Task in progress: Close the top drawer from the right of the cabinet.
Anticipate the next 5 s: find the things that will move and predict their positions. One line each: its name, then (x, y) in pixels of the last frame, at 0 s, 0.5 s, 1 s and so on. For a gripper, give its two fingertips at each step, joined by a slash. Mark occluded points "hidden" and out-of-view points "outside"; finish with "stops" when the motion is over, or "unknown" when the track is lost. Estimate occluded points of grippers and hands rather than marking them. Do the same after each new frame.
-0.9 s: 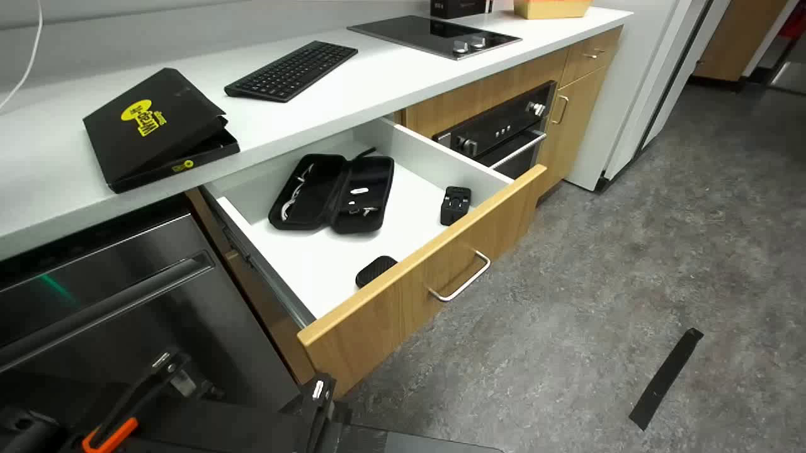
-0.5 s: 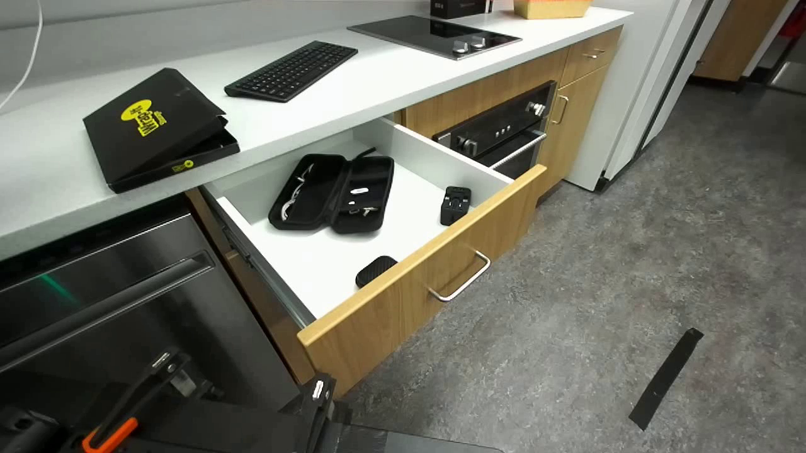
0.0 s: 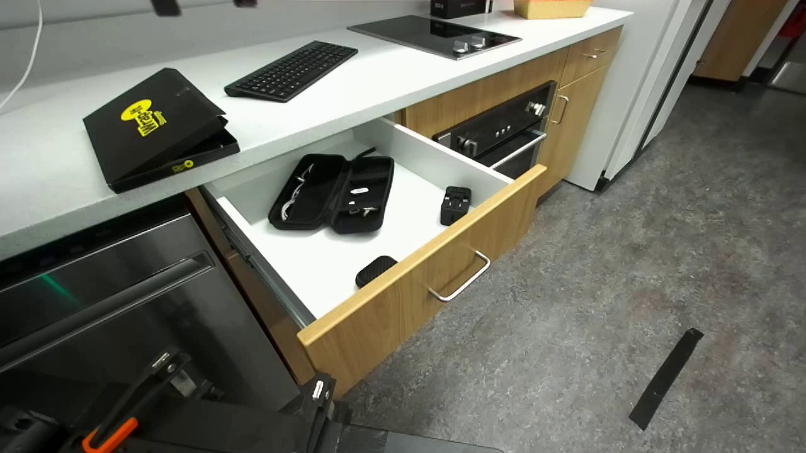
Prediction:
wooden drawer with metal handle: (384, 242) (384, 242) (384, 242) (384, 242) (384, 242) (367, 234) (344, 223) (327, 212) (324, 210) (320, 205) (309, 195)
open black zip case: (332, 193) (332, 193) (332, 193) (332, 193) (332, 193) (320, 183) (304, 171) (290, 159) (288, 157) (287, 156) hidden
small black adapter: (455, 205) (455, 205) (455, 205) (455, 205) (455, 205) (437, 195) (413, 180) (394, 168) (391, 166) (390, 165) hidden
black robot gripper: (167, 14)/(246, 5) (265, 64)/(340, 63) (363, 114)/(434, 121) (458, 165)/(525, 180) (513, 229)/(569, 254) (499, 236)/(546, 261) (460, 222)/(498, 244) (444, 216)/(481, 237) (440, 219)/(473, 241) (415, 215)/(444, 238) (384, 200)/(414, 222)

